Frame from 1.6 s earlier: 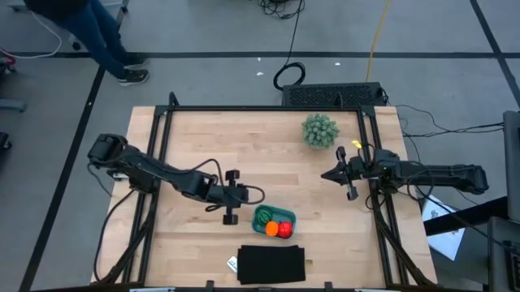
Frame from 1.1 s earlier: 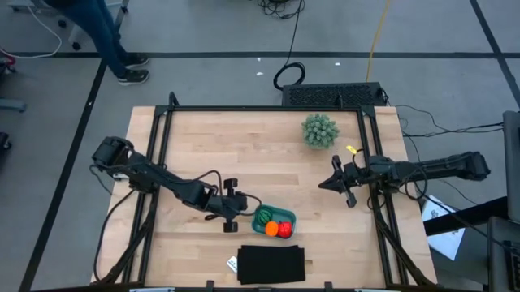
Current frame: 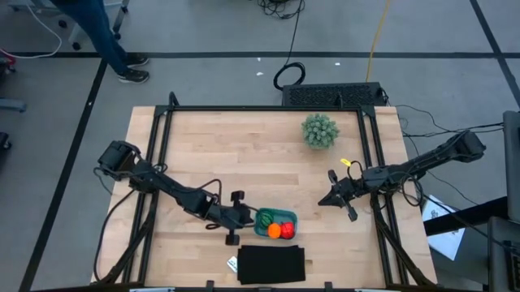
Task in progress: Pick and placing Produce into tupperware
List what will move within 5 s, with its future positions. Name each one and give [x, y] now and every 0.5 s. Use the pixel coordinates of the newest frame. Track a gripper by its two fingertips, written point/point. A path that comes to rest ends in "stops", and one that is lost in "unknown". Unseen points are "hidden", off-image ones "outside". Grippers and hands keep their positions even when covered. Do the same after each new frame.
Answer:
robot's left gripper: [253, 222]/[253, 222] [256, 226]/[256, 226] [257, 226]/[257, 226] [253, 217]/[253, 217] [246, 206]/[246, 206] [247, 209]/[247, 209] [240, 207]/[240, 207] [236, 208]/[236, 208] [240, 209]/[240, 209] [246, 213]/[246, 213] [245, 214]/[245, 214]
robot's right gripper: [319, 205]/[319, 205] [317, 201]/[317, 201] [316, 198]/[316, 198] [312, 200]/[312, 200] [301, 199]/[301, 199] [305, 185]/[305, 185] [317, 177]/[317, 177] [316, 186]/[316, 186] [319, 207]/[319, 207] [314, 216]/[314, 216] [309, 220]/[309, 220]

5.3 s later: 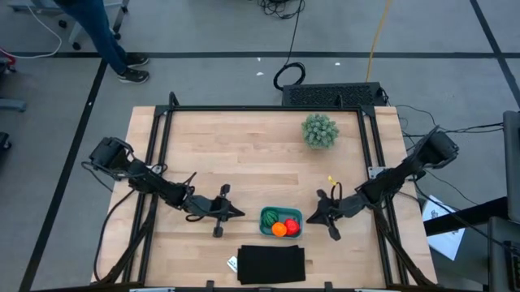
robot's right gripper: [306, 222]/[306, 222] [304, 223]/[304, 223] [301, 218]/[301, 218] [301, 216]/[301, 216] [301, 216]/[301, 216] [301, 208]/[301, 208] stops

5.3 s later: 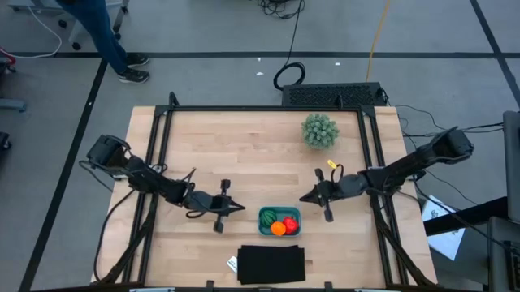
robot's left gripper: [245, 209]/[245, 209] [233, 196]/[233, 196] [221, 185]/[221, 185] [212, 180]/[212, 180] [205, 180]/[205, 180] [204, 174]/[204, 174] [200, 171]/[200, 171] [200, 164]/[200, 164] [202, 171]/[202, 171] [204, 173]/[204, 173] [204, 176]/[204, 176]
robot's right gripper: [300, 200]/[300, 200] [302, 196]/[302, 196] [304, 188]/[304, 188] [310, 181]/[310, 181] [315, 180]/[315, 180] [316, 176]/[316, 176] [325, 177]/[325, 177] stops

